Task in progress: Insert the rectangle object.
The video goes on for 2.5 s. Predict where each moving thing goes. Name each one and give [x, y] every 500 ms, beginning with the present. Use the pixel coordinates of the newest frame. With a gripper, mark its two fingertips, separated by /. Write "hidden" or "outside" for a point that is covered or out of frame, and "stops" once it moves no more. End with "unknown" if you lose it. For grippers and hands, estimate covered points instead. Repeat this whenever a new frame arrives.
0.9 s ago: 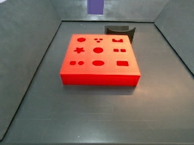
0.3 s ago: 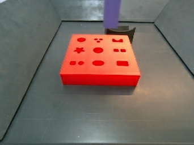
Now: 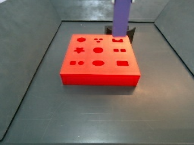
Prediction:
purple rectangular block: [122, 15] [124, 33] [129, 44] [127, 50] [124, 55] [122, 60]
gripper: [130, 1]/[112, 2] [132, 26]/[117, 27] [137, 38]/[123, 38] [132, 42]/[119, 42] [131, 50]/[119, 50] [128, 58]/[116, 57]

